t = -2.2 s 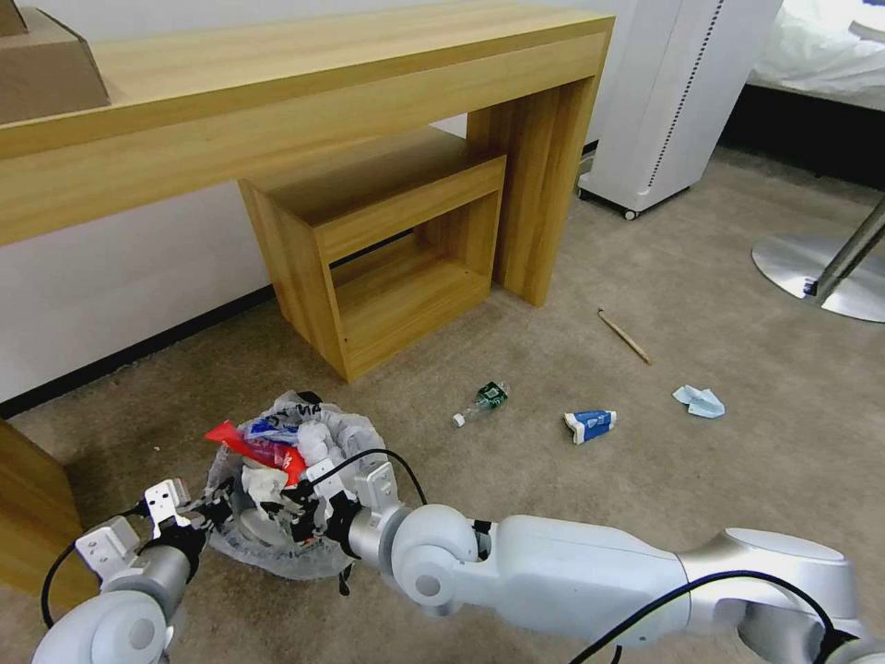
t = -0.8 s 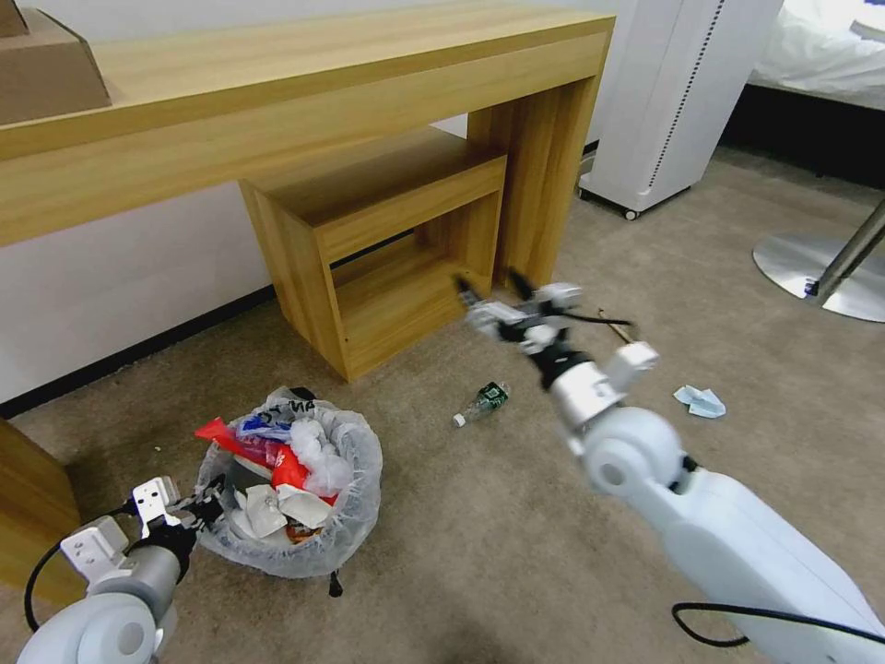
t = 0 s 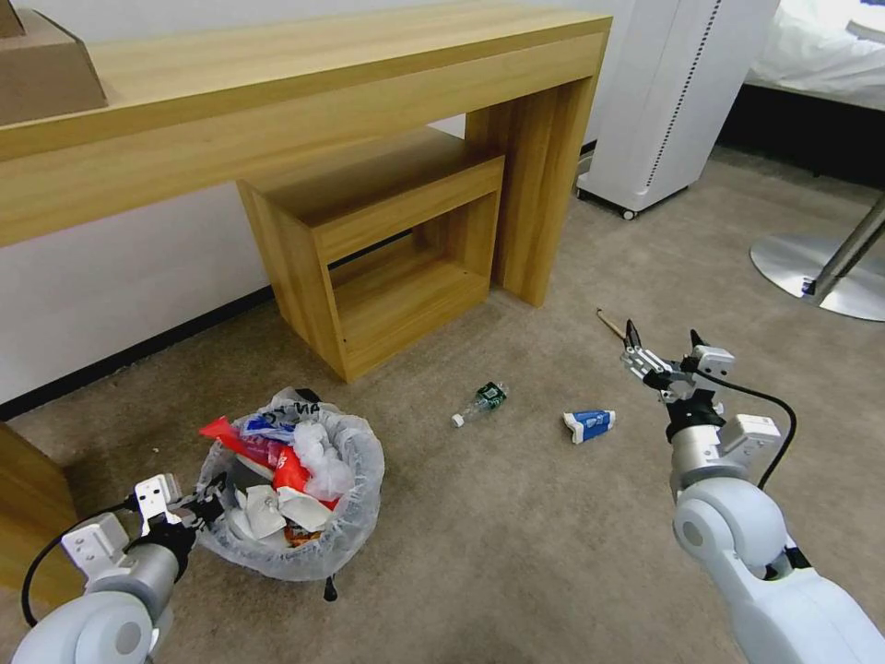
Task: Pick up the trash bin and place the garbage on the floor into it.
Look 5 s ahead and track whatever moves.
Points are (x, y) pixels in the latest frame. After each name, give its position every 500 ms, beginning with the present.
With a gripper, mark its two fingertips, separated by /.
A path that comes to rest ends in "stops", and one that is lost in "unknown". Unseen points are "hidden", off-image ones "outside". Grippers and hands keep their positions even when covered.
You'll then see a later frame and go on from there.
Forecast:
trash bin with plastic liner: (290, 487) (287, 488) (285, 489) (282, 490) (279, 490) (290, 501) (302, 513) (308, 519) stops
plastic bottle with green label: (483, 403) (455, 401) (452, 401) (453, 419) (454, 441) (453, 447) (452, 453) (453, 460) (454, 470) (454, 476) (454, 487)
crushed blue paper cup: (589, 425) (560, 417) (556, 415) (561, 433) (567, 456) (568, 462) (569, 468) (571, 476) (574, 487) (575, 492) (578, 502)
light blue face mask: hidden hidden hidden hidden hidden hidden hidden (694, 438) (694, 445) (694, 450) (696, 459)
crumpled white paper: (261, 512) (258, 512) (256, 513) (253, 513) (250, 513) (260, 523) (271, 532) (277, 537) stops
robot's left gripper: (223, 477)/(224, 476) (221, 477)/(221, 477) (219, 478)/(220, 478) (211, 482)/(211, 482) (213, 480)/(213, 480) (231, 490)/(231, 489) (244, 497)/(245, 497) stops
robot's right gripper: (697, 336)/(633, 325) (693, 342)/(629, 332) (699, 347)/(634, 337) (693, 356)/(629, 346) (689, 356)/(625, 346) (674, 351)/(612, 343) (669, 353)/(608, 346) (665, 357)/(607, 350) (665, 359)/(605, 352) (667, 358)/(607, 351) (621, 404)/(573, 384)

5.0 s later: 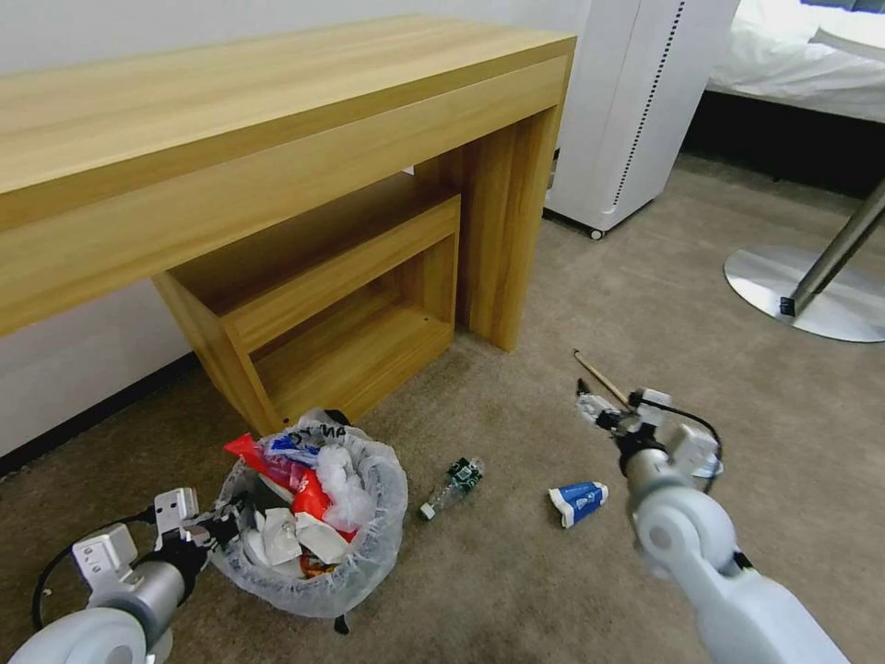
plastic bottle with green label: (454, 487) (454, 487) (454, 487) (455, 484) (465, 479) (485, 425) (433, 377) (376, 405) (332, 447) (318, 456) (325, 443)
robot's right gripper: (621, 404)/(573, 384) (523, 460)/(486, 431) (489, 487)/(453, 461) (468, 493)/(436, 474) (464, 494)/(451, 487) (490, 420)/(486, 419) (425, 369)/(421, 371) (334, 424)/(330, 427) (320, 467)/(317, 471) (323, 468)/(309, 484) (343, 431)/(301, 473)

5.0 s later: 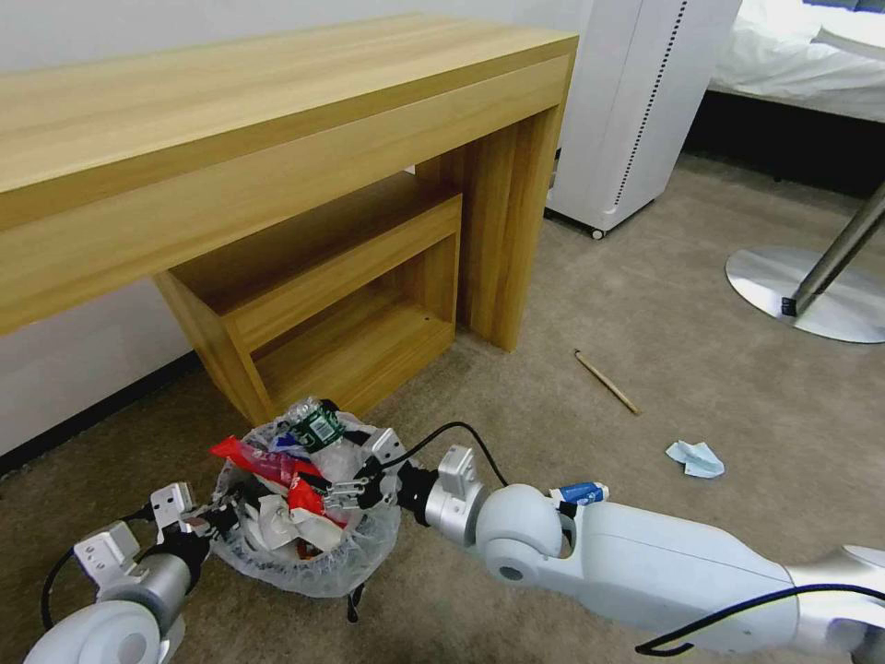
trash bin with plastic liner: (306, 499) (307, 502) (303, 498) (298, 503) (298, 508) (299, 513) (299, 515) (299, 518) (299, 519) stops
plastic bottle with green label: (325, 443) (325, 451) (292, 476) (290, 479) (292, 485) (294, 491) (292, 492) (293, 494) (294, 496) stops
crushed blue paper cup: (578, 502) (578, 502) (578, 502) (578, 502) (578, 502) (563, 496) (531, 486) (507, 479) (498, 478) (491, 479) (491, 482)
light blue face mask: (696, 459) (696, 459) (696, 459) (696, 459) hidden (661, 439) (634, 428) (604, 416) (594, 412) (585, 411) (586, 413)
crumpled white paper: (275, 522) (277, 523) (272, 520) (266, 524) (266, 528) (265, 532) (264, 535) (264, 538) stops
robot's left gripper: (240, 486)/(241, 485) (240, 488)/(241, 488) (238, 487)/(239, 486) (230, 487)/(231, 487) (233, 490)/(233, 490) (232, 495)/(233, 495) (231, 497)/(231, 497) (231, 500)/(231, 499) (231, 499)/(231, 499) (234, 503)/(234, 503) (237, 506)/(238, 506)
robot's right gripper: (343, 431)/(301, 473) (339, 457)/(291, 508) (335, 444)/(288, 500) (423, 327)/(369, 355) (583, 297)/(527, 297) (655, 312)/(597, 301) (655, 314)/(597, 305) (660, 318)/(601, 309) (662, 324)/(603, 315) (662, 330)/(603, 322) (664, 339)/(605, 331)

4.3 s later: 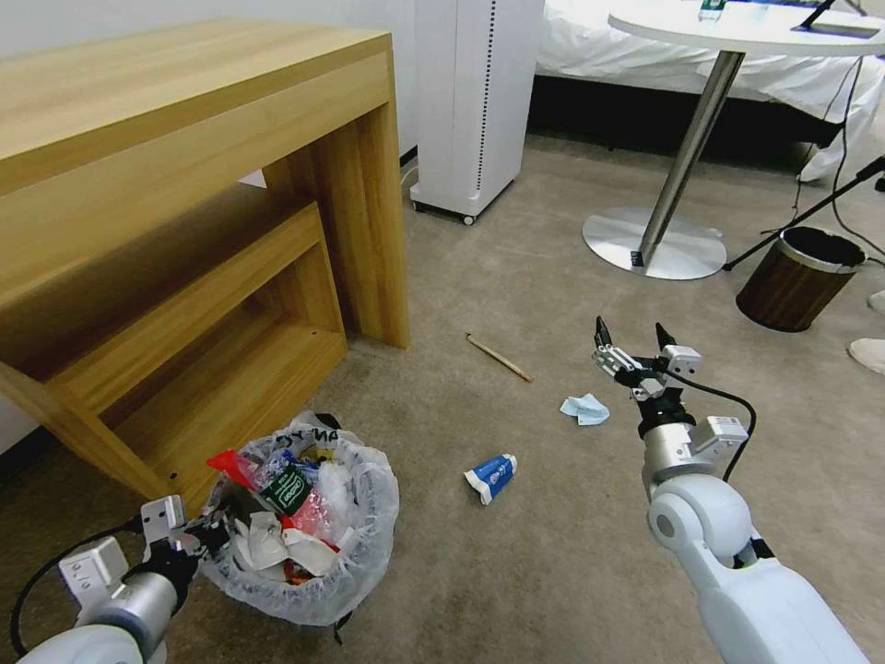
trash bin with plastic liner: (300, 520) (302, 524) (304, 528) (306, 531) (306, 529) (307, 527) (307, 525) (308, 524) (309, 521) (312, 514) (314, 507)
crushed blue paper cup: (491, 477) (491, 481) (491, 485) (491, 488) (491, 488) (491, 488) (491, 488) (490, 476) (465, 394) (385, 387) (295, 454)
crumpled white paper: (264, 539) (266, 543) (269, 546) (271, 549) (272, 548) (272, 548) (272, 545) (274, 544) (275, 540) (279, 535) (281, 529)
robot's left gripper: (232, 499)/(233, 499) (236, 506)/(237, 506) (239, 508)/(240, 508) (239, 509)/(239, 509) (239, 509)/(240, 509) (239, 509)/(240, 508) (240, 506)/(241, 505) (241, 508)/(241, 508) (242, 504)/(242, 503) (249, 493)/(250, 493) (246, 491)/(246, 490)
robot's right gripper: (660, 326)/(601, 319) (663, 338)/(604, 330) (660, 340)/(601, 332) (609, 405)/(568, 377) (541, 461)/(506, 429) (512, 491)/(476, 463) (508, 491)/(489, 478) (495, 485)/(495, 485) (503, 375)/(503, 375) (379, 361)/(379, 361) (303, 445)/(303, 445)

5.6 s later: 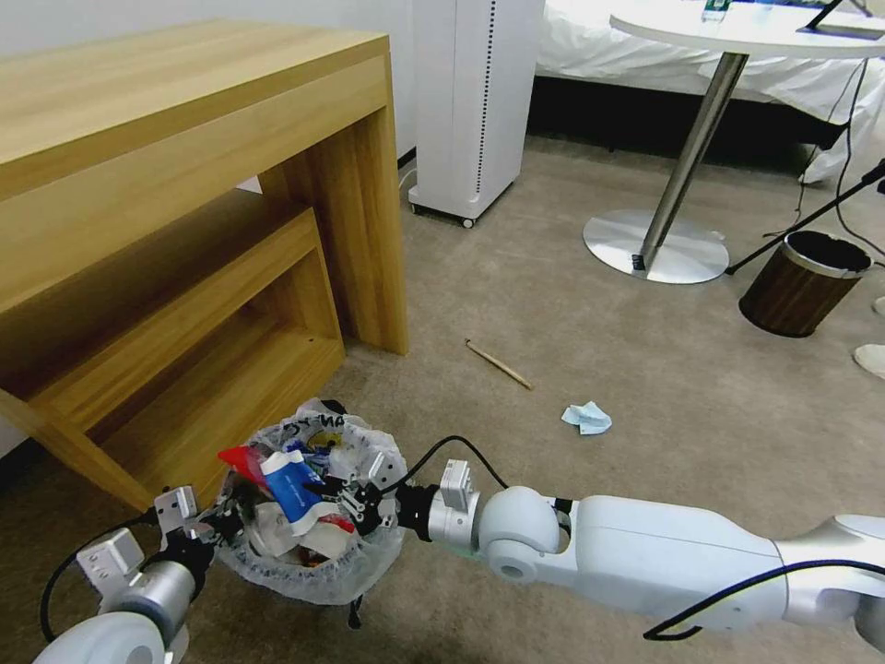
trash bin with plastic liner: (311, 504) (314, 506) (312, 505) (308, 505) (305, 508) (308, 512) (306, 517) (305, 522) (305, 527) stops
plastic bottle with green label: (303, 483) (304, 488) (303, 486) (300, 484) (296, 485) (301, 488) (301, 492) (300, 495) stops
crushed blue paper cup: (297, 491) (310, 495) (311, 494) (311, 493) (319, 496) (336, 492) (337, 496) (336, 500) (336, 505) stops
light blue face mask: (588, 418) (588, 418) (588, 418) (588, 418) (588, 418) (588, 418) (566, 411) (552, 408) (541, 406) (533, 409) (538, 438)
crumpled white paper: (274, 528) (279, 530) (278, 530) (275, 530) (273, 532) (275, 535) (273, 539) (272, 543) (271, 547) stops
robot's left gripper: (245, 488)/(245, 487) (247, 489)/(247, 488) (248, 491)/(248, 490) (240, 492)/(240, 492) (237, 489)/(238, 489) (240, 490)/(240, 490) (236, 494)/(237, 494) (242, 499)/(243, 498) (244, 502)/(244, 502) (235, 506)/(235, 506) (237, 506)/(237, 506)
robot's right gripper: (308, 485)/(307, 485) (318, 488)/(317, 489) (329, 463)/(306, 496) (357, 378)/(310, 430) (594, 260)/(539, 262) (715, 301)/(649, 291) (710, 328)/(646, 314) (708, 328)/(644, 315) (711, 330)/(646, 317) (697, 340)/(634, 328) (697, 340)/(634, 329)

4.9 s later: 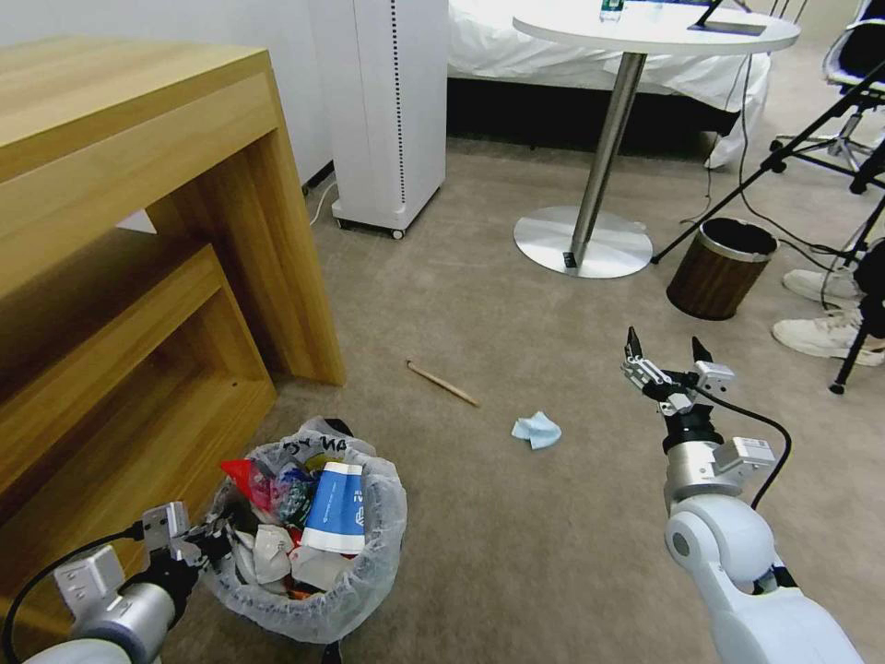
trash bin with plastic liner: (304, 533) (307, 533) (308, 532) (310, 527) (311, 527) (311, 526) (309, 536) (307, 555) (311, 557) (315, 553) (316, 550)
plastic bottle with green label: (299, 501) (300, 501) (302, 500) (304, 497) (304, 496) (304, 495) (304, 503) (304, 519) stops
crushed blue paper cup: (336, 509) (338, 509) (339, 509) (340, 505) (341, 504) (341, 502) (340, 511) (340, 529) (344, 534) (346, 530) (348, 526)
light blue face mask: (536, 430) (546, 470) (554, 506) (556, 520) (560, 543) (563, 556) (563, 556) (563, 556) (563, 556) (557, 552) (552, 548)
crumpled white paper: (271, 552) (273, 552) (275, 551) (278, 548) (279, 547) (279, 546) (277, 555) (275, 573) (279, 578) (283, 575) (285, 572)
robot's left gripper: (236, 507)/(237, 506) (239, 507)/(239, 507) (241, 506)/(241, 506) (243, 503)/(244, 503) (244, 505)/(244, 504) (247, 506)/(248, 506) (244, 509)/(245, 509) (243, 531)/(243, 531) (247, 529)/(247, 529) stops
robot's right gripper: (697, 340)/(634, 329) (695, 341)/(632, 330) (685, 344)/(623, 333) (676, 340)/(614, 332) (675, 343)/(614, 335) (586, 431)/(536, 420) (565, 578)/(513, 584) (568, 562)/(517, 571) (600, 567)/(551, 583) (597, 530)/(560, 548) (580, 530)/(546, 548)

